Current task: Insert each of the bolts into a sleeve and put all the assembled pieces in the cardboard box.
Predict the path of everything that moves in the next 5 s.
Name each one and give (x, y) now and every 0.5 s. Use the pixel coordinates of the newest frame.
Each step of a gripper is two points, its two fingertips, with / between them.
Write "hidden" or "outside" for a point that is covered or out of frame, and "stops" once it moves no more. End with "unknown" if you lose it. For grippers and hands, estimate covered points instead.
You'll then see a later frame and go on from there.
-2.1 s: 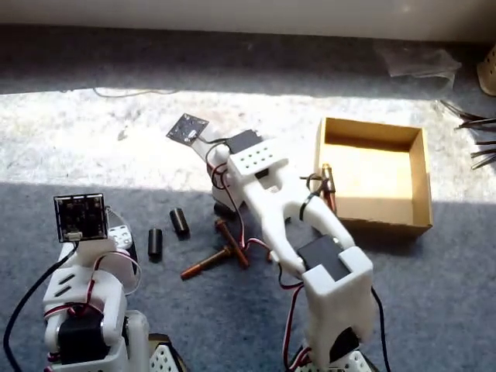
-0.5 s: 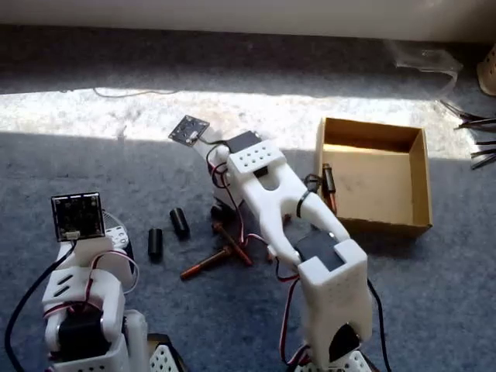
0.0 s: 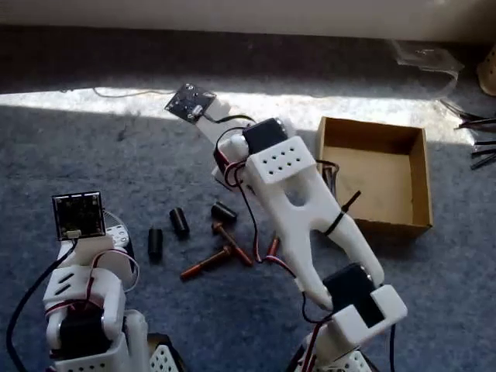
black sleeve: hidden (237, 164) (264, 188) (292, 210) (308, 216) (316, 214) (326, 211) stops
left gripper: (98, 211)/(103, 210) (107, 212)/(113, 211) (110, 208)/(116, 208) (132, 208)/(143, 211) (163, 214)/(178, 222) (191, 222)/(209, 237) (203, 232)/(220, 250) (203, 241)/(220, 258) (205, 242)/(220, 260) stops
right gripper: (240, 183)/(253, 174) (234, 172)/(249, 161) (256, 197)/(273, 187) (283, 216)/(300, 208) (299, 220)/(317, 215) (306, 218)/(325, 215) (315, 214)/(334, 212) stops

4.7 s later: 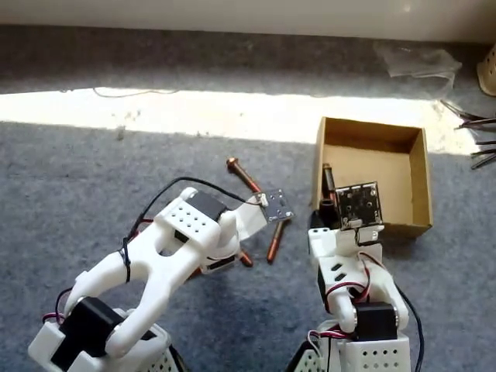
black sleeve: (328, 210) (328, 210) (328, 210) (328, 210) (328, 210) (328, 210) (328, 210) (327, 210) (324, 211) (308, 215) (293, 219)
left gripper: (208, 242)/(220, 263) (208, 243)/(221, 263) (208, 244)/(221, 263) (211, 246)/(223, 261) (215, 248)/(226, 259) (217, 251)/(227, 259) (219, 252)/(227, 259) (218, 252)/(227, 259) (215, 248)/(224, 255) (202, 231)/(211, 237) (189, 213)/(198, 219)
right gripper: (317, 213)/(336, 211) (317, 213)/(336, 211) (317, 213)/(336, 211) (317, 213)/(336, 211) (317, 213)/(336, 211) (317, 213)/(336, 211) (317, 213)/(336, 211) (317, 213)/(336, 211) (314, 214)/(332, 211) (299, 218)/(317, 214) (284, 223)/(301, 216)

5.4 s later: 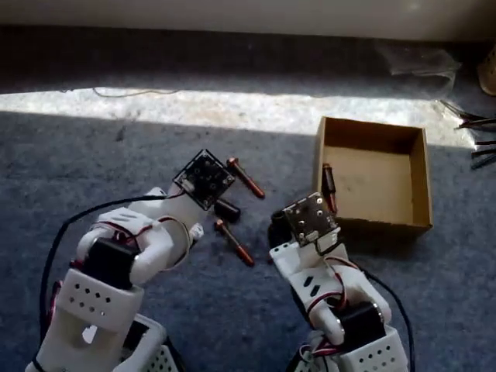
black sleeve: (281, 222) (263, 218) (248, 213) (244, 206) (241, 204) (246, 204) (254, 198) (255, 198) (247, 203) stops
copper-coloured bolt: hidden hidden hidden hidden (183, 155) (207, 158) (213, 159) (223, 163) (225, 164) (225, 167) (201, 156)
left gripper: (178, 199)/(188, 205) (164, 175)/(176, 180) (154, 156)/(168, 159) (157, 151)/(175, 154) (174, 150)/(194, 154) (199, 153)/(218, 157) (204, 154)/(224, 158) (215, 157)/(234, 162) (217, 159)/(236, 163) (218, 161)/(238, 166) (194, 148)/(214, 150)
right gripper: (272, 226)/(289, 219) (254, 222)/(271, 214) (238, 216)/(256, 208) (234, 210)/(252, 201) (231, 207)/(250, 198) (236, 206)/(255, 197) (244, 200)/(263, 193) (245, 199)/(263, 192) (237, 205)/(255, 196) stops

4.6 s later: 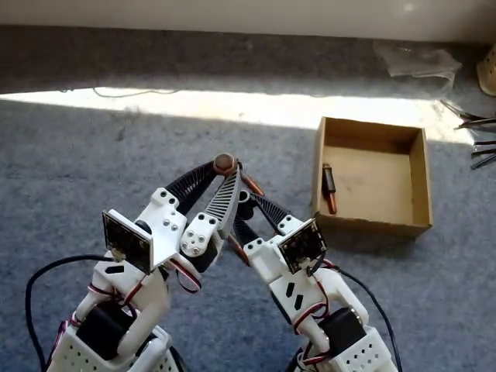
copper-coloured bolt: (226, 167) (195, 153) (214, 155) (231, 164) (237, 166) (240, 170) (233, 187) (232, 191) (236, 196) (239, 201) (244, 205)
left gripper: (218, 162)/(238, 167) (188, 145)/(208, 146) (207, 147)/(226, 148) (223, 153)/(241, 155) (229, 156)/(247, 158) (233, 160)/(250, 164) (224, 178)/(242, 181) (221, 183)/(240, 187) (224, 187)/(244, 190) (227, 189)/(250, 195) (218, 179)/(259, 194)

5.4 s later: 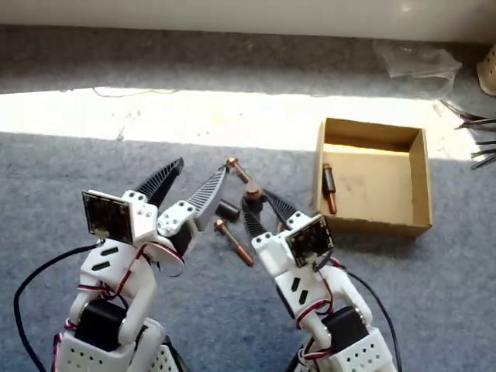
black sleeve: (254, 201) (296, 194) (321, 193) (333, 185) (343, 177) (345, 173) (346, 170) (342, 175) (341, 175) hidden (339, 175)
copper-coloured bolt: (254, 200) (297, 196) (322, 197) (334, 191) (344, 184) (345, 181) (346, 178) (344, 183) (342, 184) hidden (340, 184)
left gripper: (181, 160)/(226, 166) (144, 169)/(151, 169) (116, 184)/(123, 183) (119, 197)/(125, 197) (121, 209)/(126, 208) (120, 211)/(126, 210) (120, 213)/(126, 212) (121, 214)/(127, 213) (119, 216)/(124, 215) (113, 217)/(119, 216) (95, 219)/(101, 219)
right gripper: (244, 201)/(263, 193) (286, 191)/(306, 186) (311, 192)/(331, 188) (324, 185)/(343, 183) (335, 179)/(352, 177) (338, 174)/(355, 173) (340, 169)/(358, 170) (339, 168)/(363, 169) (327, 147)/(354, 144) (275, 150)/(299, 139) (229, 193)/(247, 174)

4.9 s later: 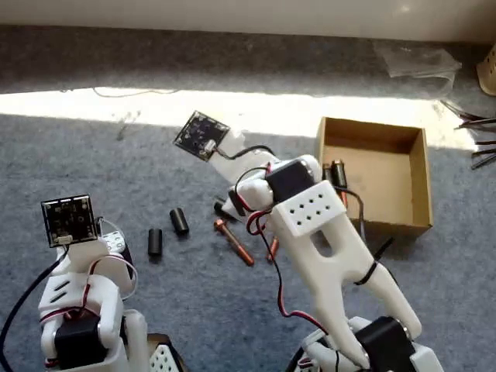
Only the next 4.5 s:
black sleeve: (227, 209) (227, 209) (227, 209) (227, 209) (227, 209) (228, 209) (229, 209) (231, 209) (232, 208) (227, 185)
right gripper: (233, 191)/(250, 172) (217, 202)/(235, 184) (215, 210)/(233, 195) (217, 213)/(235, 198) (218, 213)/(235, 199) (219, 211)/(236, 200) (221, 211)/(236, 203) (223, 210)/(238, 203) (224, 208)/(239, 202) (218, 185)/(234, 178)

